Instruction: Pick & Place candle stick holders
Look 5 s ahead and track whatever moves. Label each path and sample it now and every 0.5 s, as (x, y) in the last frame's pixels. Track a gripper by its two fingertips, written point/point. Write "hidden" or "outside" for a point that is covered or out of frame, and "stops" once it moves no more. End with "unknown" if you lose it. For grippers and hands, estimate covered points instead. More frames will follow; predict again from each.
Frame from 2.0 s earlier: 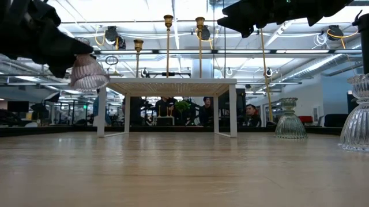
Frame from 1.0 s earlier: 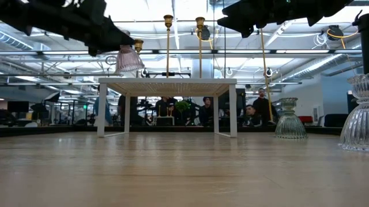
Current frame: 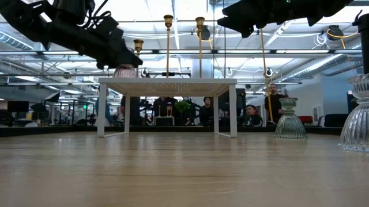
green glass candle holder: (290, 119) (290, 119) (290, 119) (290, 119) (290, 119) (290, 119) (290, 119) (286, 119) (280, 119) (276, 119) (275, 119)
robot's left gripper: (139, 65)/(143, 63) (141, 64)/(145, 62) (140, 56)/(146, 53) (137, 39)/(141, 35) (131, 11)/(131, 3) outside stops
robot's right gripper: (226, 14)/(221, 22) (226, 14)/(221, 22) (226, 14)/(221, 23) (230, 8)/(224, 18) (253, 25)/(245, 34) (279, 65)/(276, 70) (293, 94)/(293, 94) (284, 110)/(286, 109) (279, 111)/(281, 111) (274, 105)/(276, 104) (276, 110)/(278, 110)

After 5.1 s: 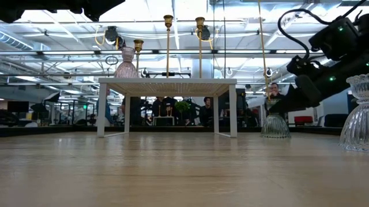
green glass candle holder: (275, 119) (274, 119) (271, 112) (254, 75) (235, 44) (212, 52) (189, 59) (184, 59) (181, 55) (182, 58) (186, 63)
robot's right gripper: (275, 109)/(277, 109) (274, 108)/(275, 108) (266, 93)/(268, 93) (252, 59)/(255, 60) (233, 31)/(236, 32) (202, 43)/(205, 45) (188, 51)/(192, 53) (184, 48)/(188, 51) (182, 41)/(185, 45) (184, 46)/(187, 49) (187, 58)/(190, 60)

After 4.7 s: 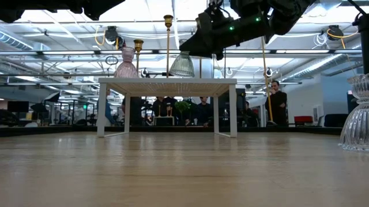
robot's left gripper: outside outside outside outside outside outside (133, 0)/outside (149, 3)/(149, 3) (180, 13)/(183, 10) (184, 42)/(196, 38) (181, 52)/(194, 49)
robot's right gripper: (185, 50)/(188, 53) (187, 58)/(190, 61) (191, 49)/(195, 53) (213, 41)/(214, 45) (204, 40)/(205, 44) (220, 42)/(220, 44) (243, 41)/(243, 41) (253, 52)/(253, 52) (258, 52)/(258, 52) stops

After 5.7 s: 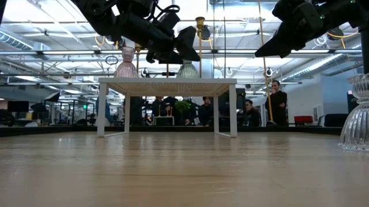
green glass candle holder: (187, 65) (184, 65) (181, 65) (176, 65) (170, 64) stops
robot's left gripper: (187, 61)/(199, 59) (190, 60)/(196, 59) (182, 61)/(190, 60) (178, 64)/(187, 63) (173, 64)/(181, 63) (173, 64)/(181, 64) (174, 62)/(186, 61) (170, 55)/(183, 55) (159, 22)/(169, 19) (120, 28)/(120, 28) (113, 63)/(113, 63)

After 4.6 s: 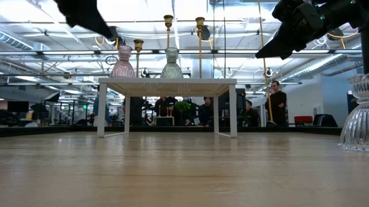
clear glass candle holder: (362, 114) (362, 114) (362, 114) (362, 114) (362, 114) (362, 114) (362, 114) (360, 114) (348, 115) (310, 94) (266, 68)
robot's left gripper: (113, 37)/(113, 37) (114, 68)/(114, 68) (118, 71)/(118, 71) (121, 50)/(121, 50) (123, 27)/(123, 27) (123, 27)/(123, 27) (123, 27)/(124, 27) (124, 26)/(124, 26) (126, 23)/(127, 22) stops
robot's right gripper: (259, 53)/(259, 53) (259, 53)/(259, 53) (259, 53)/(259, 53) (274, 42)/(268, 46) (337, 24)/(303, 41) outside/(353, 27) outside/(346, 71) outside/(341, 96) (362, 104)/(332, 107) (328, 82)/(311, 86) (264, 43)/(258, 47)

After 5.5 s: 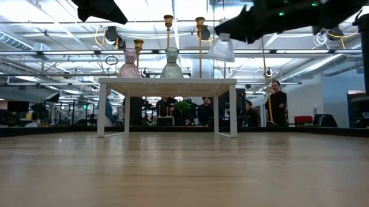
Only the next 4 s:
clear glass candle holder: (223, 43) (213, 60) (212, 65) stops
robot's left gripper: (126, 23)/(127, 22) (127, 22)/(127, 22) (127, 21)/(127, 21) (127, 21)/(127, 21) (127, 13)/(127, 13) (107, 0)/outside (102, 29)/(102, 29) (100, 39)/(100, 39) (94, 28)/(93, 28)
robot's right gripper: (218, 32)/(218, 34) (207, 53)/(208, 55) (205, 57)/(207, 60) (204, 51)/(206, 55) (215, 25)/(217, 31) (250, 17)/(248, 20) (265, 27)/(265, 27) (278, 37)/(278, 37) (285, 48)/(285, 48)

